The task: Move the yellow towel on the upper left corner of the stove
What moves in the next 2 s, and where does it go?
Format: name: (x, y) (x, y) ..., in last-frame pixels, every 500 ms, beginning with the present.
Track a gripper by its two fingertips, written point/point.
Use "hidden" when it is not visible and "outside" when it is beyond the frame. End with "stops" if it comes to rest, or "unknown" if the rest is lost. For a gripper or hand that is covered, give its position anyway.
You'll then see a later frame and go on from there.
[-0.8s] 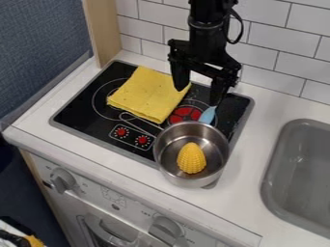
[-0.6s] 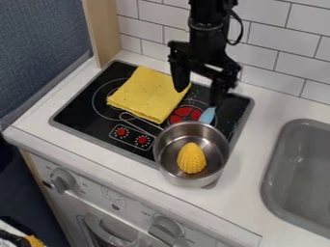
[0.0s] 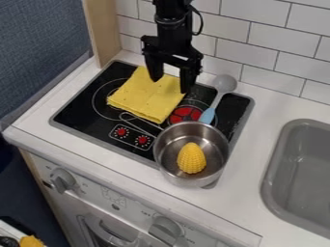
yellow towel: (150, 94) (149, 93) (144, 91) (129, 85) (113, 82)
black robot gripper: (156, 81)/(184, 93) (153, 88)/(180, 101) (147, 89)/(172, 102) (132, 83)/(157, 95) (115, 81)/(141, 92)

